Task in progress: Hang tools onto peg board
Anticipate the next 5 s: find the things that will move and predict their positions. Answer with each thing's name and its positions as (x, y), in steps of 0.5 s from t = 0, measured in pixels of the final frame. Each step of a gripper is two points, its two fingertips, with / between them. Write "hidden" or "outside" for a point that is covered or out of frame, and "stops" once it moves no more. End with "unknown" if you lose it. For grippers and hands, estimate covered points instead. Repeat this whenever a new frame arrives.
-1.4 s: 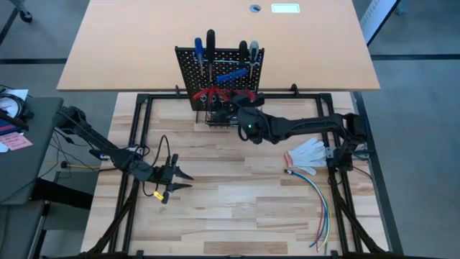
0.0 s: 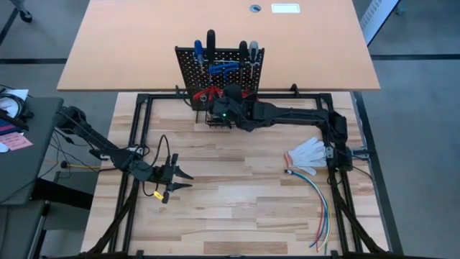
robot's left gripper: (194, 179)/(193, 185) (194, 179)/(193, 185) (194, 179)/(193, 185) (194, 179)/(193, 185) (194, 179)/(192, 185) (193, 179)/(192, 185) (191, 183)/(190, 189) (191, 175)/(190, 181) (188, 156)/(187, 161) (175, 148)/(175, 150) (174, 145)/(174, 148)
robot's right gripper: (227, 90)/(228, 90) (227, 87)/(227, 87) (227, 85)/(228, 85) (230, 86)/(231, 86) (227, 88)/(234, 85) (230, 96)/(238, 90) (257, 149)/(261, 142) (253, 166)/(253, 166) (254, 156)/(254, 156) (275, 155)/(274, 155) (284, 152)/(284, 151)

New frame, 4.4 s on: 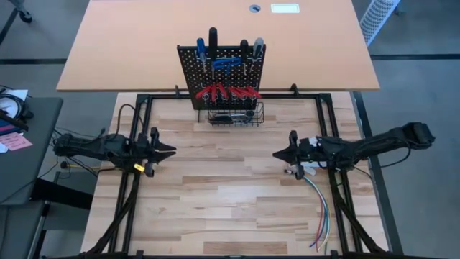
robot's left gripper: (177, 149)/(176, 152) (174, 145)/(174, 148) (174, 146)/(174, 148) (178, 149)/(178, 151) (182, 155)/(182, 155) (183, 152)/(183, 152) (182, 156)/(182, 156) stops
robot's right gripper: (272, 154)/(272, 154) (283, 154)/(283, 153) (290, 148)/(290, 148) stops

